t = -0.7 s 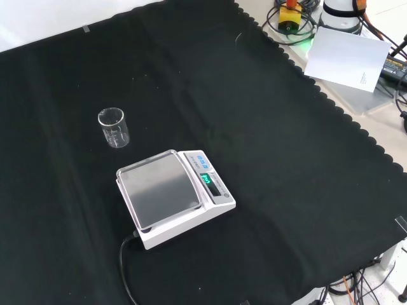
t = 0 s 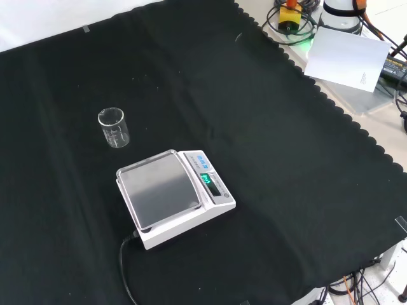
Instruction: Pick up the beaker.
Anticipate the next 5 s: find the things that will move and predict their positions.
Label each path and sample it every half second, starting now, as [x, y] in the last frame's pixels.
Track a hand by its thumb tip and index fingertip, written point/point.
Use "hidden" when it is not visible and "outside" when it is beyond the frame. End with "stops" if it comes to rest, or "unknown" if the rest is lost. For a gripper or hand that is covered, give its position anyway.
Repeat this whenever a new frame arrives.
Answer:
white five-fingered robot hand: outside outside [200, 16]/[139, 5] [165, 34]/[104, 13] [141, 48]/[82, 30] [130, 77]/[73, 66] [131, 96]/[76, 91] [132, 111]/[80, 109] [135, 122]/[84, 123] [137, 133]/[88, 138] [133, 135]/[99, 139]

